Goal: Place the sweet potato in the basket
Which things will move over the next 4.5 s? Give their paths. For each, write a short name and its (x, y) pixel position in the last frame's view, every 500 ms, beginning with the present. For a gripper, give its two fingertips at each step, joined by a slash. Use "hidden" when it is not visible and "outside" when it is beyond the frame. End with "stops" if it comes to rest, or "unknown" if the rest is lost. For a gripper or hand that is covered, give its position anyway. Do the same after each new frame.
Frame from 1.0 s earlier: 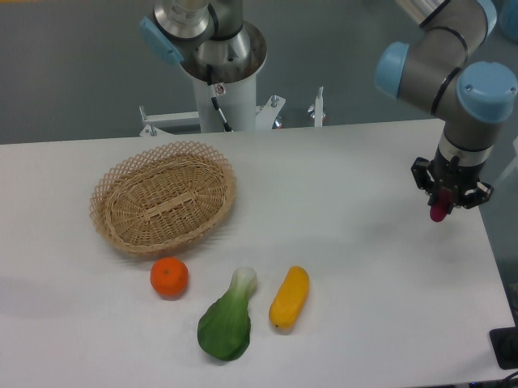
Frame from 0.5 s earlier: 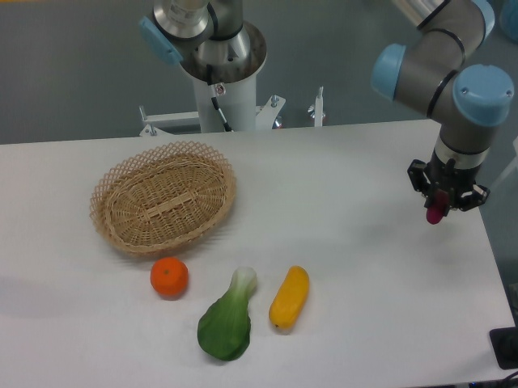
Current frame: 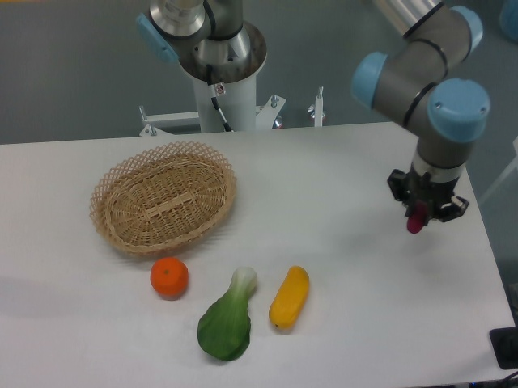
purple sweet potato: (419, 213) (361, 220) (280, 212) (220, 192) (192, 184) (175, 192) (156, 194) (151, 196) stops
gripper: (422, 217)/(418, 215) (359, 224)/(356, 222) (268, 226)/(265, 224) (203, 197)/(200, 193) (182, 190)/(177, 184) (189, 196)/(168, 172) (207, 198)/(179, 171) (309, 192)/(272, 170) (412, 193)/(369, 172) (474, 198)/(426, 179)

